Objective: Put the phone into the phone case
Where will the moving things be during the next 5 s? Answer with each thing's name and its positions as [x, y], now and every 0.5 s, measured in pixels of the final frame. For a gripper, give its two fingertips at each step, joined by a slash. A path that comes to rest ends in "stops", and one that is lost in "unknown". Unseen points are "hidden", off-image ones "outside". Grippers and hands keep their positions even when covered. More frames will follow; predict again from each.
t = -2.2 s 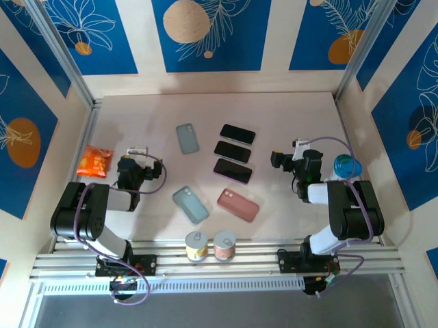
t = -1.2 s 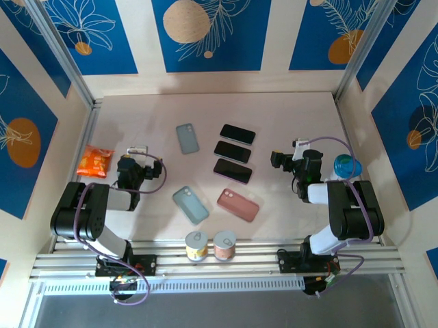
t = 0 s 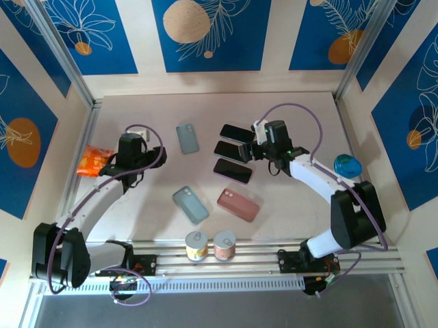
robot's left gripper: [147, 154]/[162, 152] [155, 162]/[169, 160] [155, 164]/[170, 162] stops
robot's right gripper: [243, 148]/[261, 142] [226, 152]/[245, 143] [226, 151]/[243, 142] [227, 158]/[245, 148] [227, 155]/[245, 145] [227, 155]/[246, 148] [226, 159]/[245, 151] [220, 157]/[238, 147] [228, 154]/[246, 145] [230, 155]/[248, 148] [232, 158]/[248, 151]

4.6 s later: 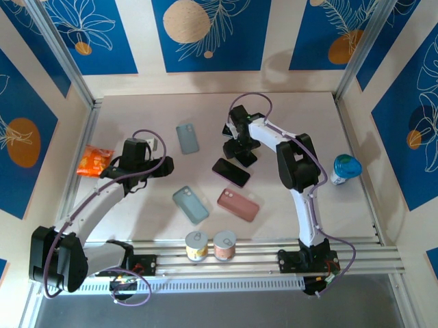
black phone with dark edges: [241, 152] [240, 152] [238, 152] [236, 152] [235, 152] [232, 150] [230, 150] stops
robot's left gripper: [155, 165]/[171, 164] [157, 166]/[172, 164] [160, 166]/[174, 164] [167, 165]/[180, 164] [180, 155]/[192, 154] [194, 149]/[204, 148] [203, 146]/[212, 143] [208, 148]/[217, 146] [213, 147]/[220, 144] [216, 147]/[221, 145] [221, 145]/[222, 145]
robot's right gripper: [231, 156]/[248, 148] [232, 159]/[248, 151] [234, 158]/[246, 151] [231, 158]/[243, 151] [231, 157]/[242, 150] [228, 152]/[239, 145] [225, 155]/[235, 148] [224, 155]/[235, 148] [223, 155]/[234, 147] stops

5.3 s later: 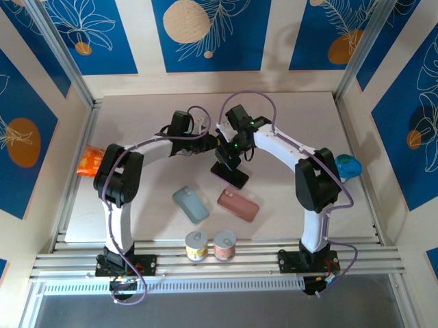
black phone with dark edges: [228, 148] [226, 143] [225, 141] [226, 141] [226, 142] [226, 144] [228, 140] [230, 136] [240, 138] [246, 138] [250, 140]
robot's left gripper: [220, 146]/[221, 146] [216, 135]/[217, 135] [215, 138]/[215, 137] [217, 137]/[218, 136] [217, 139]/[217, 138] [214, 143]/[216, 140] [213, 140]/[217, 136] [197, 132]/[202, 128] [184, 145]/[190, 143] [183, 145]/[189, 144] [186, 148]/[192, 147]
robot's right gripper: [222, 157]/[234, 149] [235, 161]/[248, 163] [234, 149]/[243, 153] [232, 145]/[238, 149] [232, 143]/[235, 146] [232, 143]/[234, 145] [234, 140]/[234, 141] [237, 134]/[238, 135] [249, 137]/[250, 137] [255, 139]/[255, 139] [257, 140]/[258, 140]

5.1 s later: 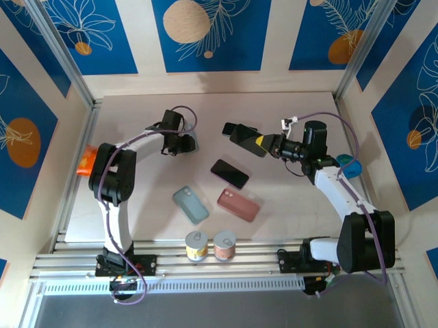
black phone with dark edges: [250, 141] [255, 142] [257, 143] [258, 143] [258, 143] [255, 147] [240, 147] [220, 144] [219, 143] [222, 139] [218, 134]
grey-blue phone case: [188, 139] [188, 139] [188, 139] [188, 139] [190, 139] [196, 142] [199, 144] [198, 144] [198, 144] [204, 145] [207, 145]
robot's left gripper: [187, 149]/[193, 148] [189, 153]/[195, 152] [189, 148]/[194, 148] [189, 149]/[189, 149] [193, 152]/[193, 152] [209, 153]/[209, 153] [187, 128]/[188, 127] [181, 126]/[186, 123] [183, 133]/[187, 130] [187, 144]/[192, 141] [187, 149]/[191, 146]
robot's right gripper: [258, 141]/[258, 141] [263, 143]/[263, 144] [265, 143]/[265, 144] [265, 144]/[266, 144] [267, 143]/[268, 144] [272, 142]/[272, 143] [245, 152]/[246, 153] [224, 140]/[225, 140] [224, 141]/[225, 141] [227, 138]/[228, 139] [223, 137]/[224, 138]

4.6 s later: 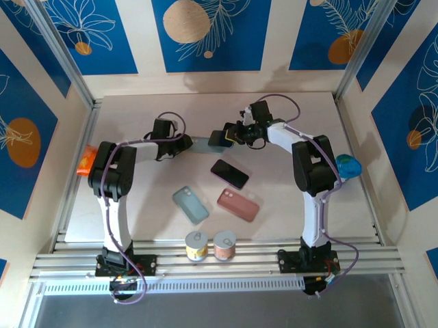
black phone with dark edges: [222, 139] [217, 133] [215, 136] [212, 138] [210, 140] [208, 142] [206, 143] [202, 144] stops
robot's right gripper: [226, 137]/[227, 138] [222, 132]/[223, 132] [219, 137]/[219, 138] [215, 138]/[215, 139] [214, 138]/[215, 139] [213, 140]/[214, 141] [210, 141]/[210, 142] [206, 141]/[207, 142] stops

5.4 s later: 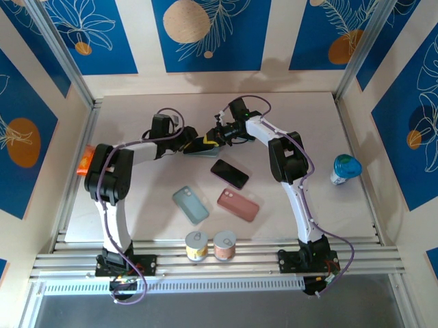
robot's left gripper: [192, 141]/[198, 135] [193, 144]/[200, 138] [194, 144]/[200, 139] [194, 144]/[200, 138] [194, 144]/[200, 138] [193, 142]/[200, 136] [195, 130]/[202, 124] [196, 135]/[202, 129] [196, 139]/[203, 134] stops
robot's right gripper: [204, 143]/[205, 144] [205, 146]/[208, 148] [204, 145]/[213, 150] [210, 142]/[220, 148] [217, 150]/[217, 150] [218, 152]/[218, 152] [218, 150]/[218, 150] [216, 154]/[216, 154] stops

